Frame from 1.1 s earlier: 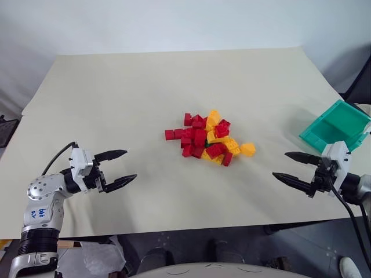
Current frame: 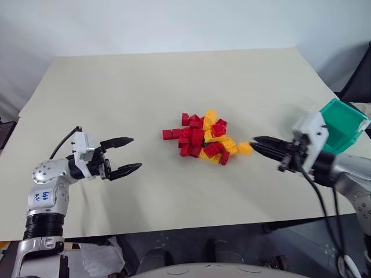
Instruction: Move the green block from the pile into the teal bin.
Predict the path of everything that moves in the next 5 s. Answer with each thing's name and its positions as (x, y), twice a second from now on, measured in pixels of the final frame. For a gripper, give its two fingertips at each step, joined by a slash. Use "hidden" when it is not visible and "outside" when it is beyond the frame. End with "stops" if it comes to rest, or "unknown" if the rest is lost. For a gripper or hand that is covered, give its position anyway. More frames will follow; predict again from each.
green block: (206, 142) hidden (206, 139) (206, 139) (208, 139) (206, 139) (206, 138) (206, 138) (203, 138) (200, 138) (200, 137)
red square block: (211, 150) hidden (210, 154) (205, 169) (206, 172) (204, 171) (203, 171) (204, 171) (202, 171) (198, 170) (198, 170)
small red block: (219, 130) hidden hidden hidden (248, 140) (246, 139) (245, 139) (246, 139) (242, 138) (238, 137) (237, 137)
small yellow block: (245, 148) (245, 148) hidden (241, 147) (243, 148) (241, 148) (241, 148) (241, 148) (238, 147) (233, 146) (233, 145)
yellow cube block: (211, 116) (212, 116) hidden hidden hidden hidden hidden hidden (238, 118) hidden hidden
left gripper: (134, 139)/(143, 164) (141, 129)/(149, 155) (142, 133)/(149, 161) (143, 128)/(151, 156) (143, 131)/(151, 158) (143, 131)/(152, 159) (144, 133)/(152, 160) (143, 133)/(152, 160) (143, 133)/(152, 160) stops
right gripper: (253, 138)/(249, 144) (196, 143)/(195, 145) (208, 127)/(207, 130) (214, 125)/(213, 127) (196, 128)/(195, 130) (203, 131)/(203, 140) (209, 127)/(209, 147) (203, 129)/(209, 151) (199, 128)/(204, 150) (195, 128)/(197, 148) (196, 129)/(196, 146)

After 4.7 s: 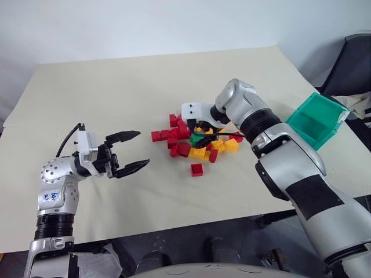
green block: (198, 138) (201, 137) (202, 137) (202, 136) (202, 135) (202, 134) (201, 131) (239, 112) (314, 96) (320, 111) (324, 125)
red square block: (197, 170) (199, 171) (199, 170) (199, 170) (199, 170) (199, 170) (199, 170) (203, 171) stops
small red block: (236, 137) (238, 137) (240, 137) (239, 137) hidden hidden hidden (244, 138) stops
small yellow block: (231, 145) (234, 145) (236, 145) (235, 145) (235, 145) (234, 145) (234, 145) (240, 146) stops
curved yellow block: hidden (219, 126) (220, 126) (218, 126) hidden hidden hidden hidden (228, 126) stops
left gripper: (141, 133)/(150, 159) (140, 132)/(149, 159) (139, 132)/(149, 158) (139, 133)/(149, 159) (139, 133)/(150, 160) (140, 133)/(150, 160) (142, 133)/(151, 161) (164, 123)/(174, 151) (212, 102)/(222, 130) (231, 103)/(240, 131) (226, 102)/(235, 128)
right gripper: (194, 129)/(195, 147) (198, 130)/(196, 145) (200, 130)/(198, 143) (202, 130)/(197, 143) (199, 128)/(196, 145) (196, 127)/(194, 146) (199, 125)/(196, 139) (239, 108)/(233, 120) (312, 91)/(305, 103) (321, 105)/(314, 113) (321, 108)/(308, 117)

